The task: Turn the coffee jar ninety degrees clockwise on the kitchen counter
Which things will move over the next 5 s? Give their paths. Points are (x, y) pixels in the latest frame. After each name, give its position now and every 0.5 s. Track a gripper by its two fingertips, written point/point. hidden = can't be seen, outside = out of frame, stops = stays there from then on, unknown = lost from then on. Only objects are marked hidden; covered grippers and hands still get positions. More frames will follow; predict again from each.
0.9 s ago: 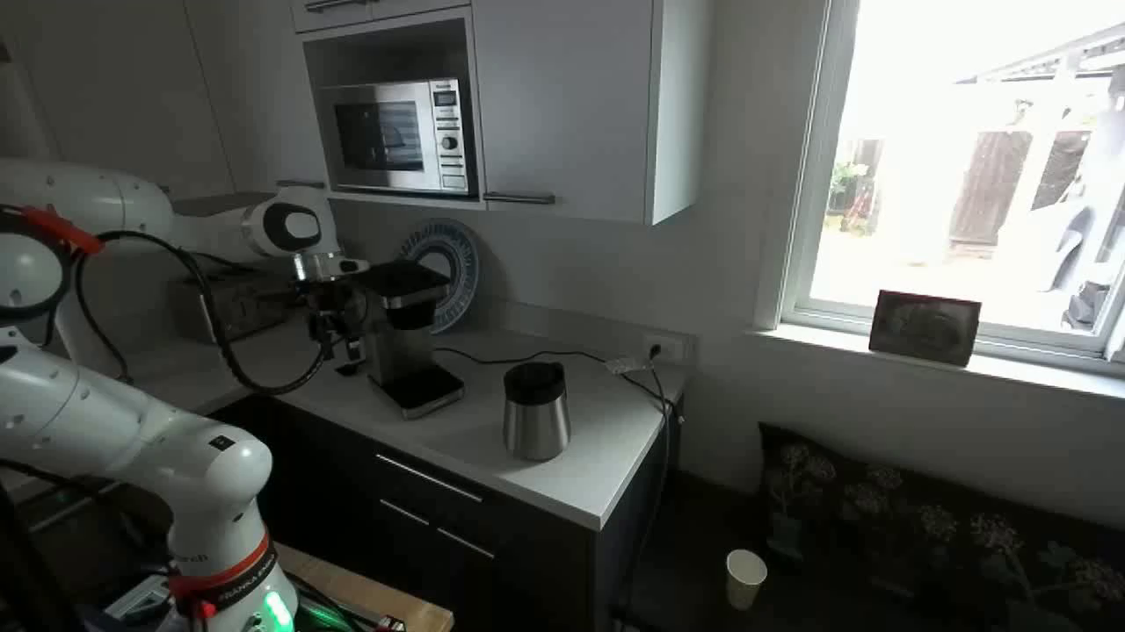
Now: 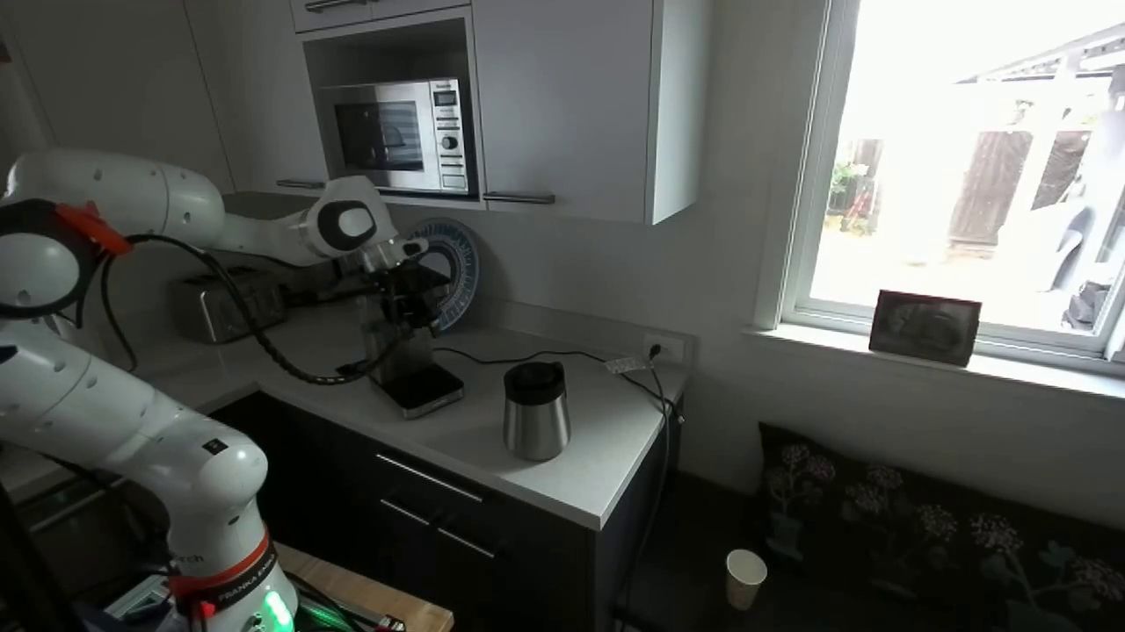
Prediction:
gripper: (438, 337)/(413, 340) (483, 334)/(453, 330) (484, 332)/(454, 329) (502, 333)/(472, 330) (534, 339)/(505, 335) (561, 347)/(533, 340) (569, 362)/(542, 353) (569, 368)/(542, 359) (561, 373)/(549, 369) (562, 373)/(552, 369) (566, 377)/(559, 372)

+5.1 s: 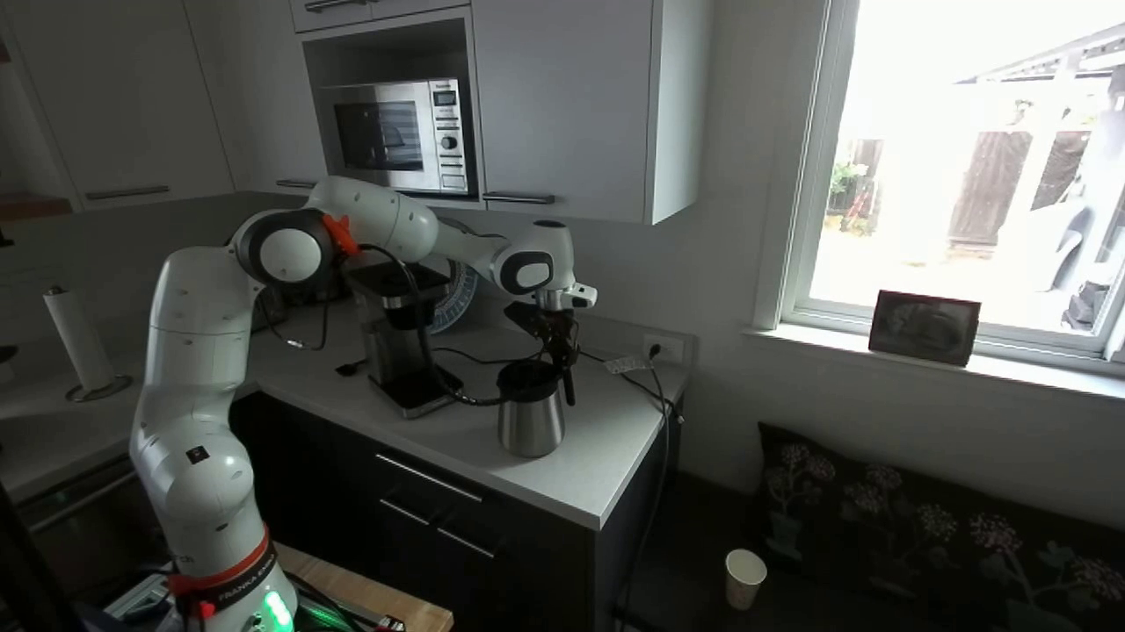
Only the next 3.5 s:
gripper: (567, 378)/(560, 372) (573, 385)/(571, 378) (573, 387)/(575, 381) (569, 391)/(574, 385) (568, 391)/(577, 380) (567, 374)/(573, 354) (560, 364)/(550, 348) (555, 347)/(530, 337)

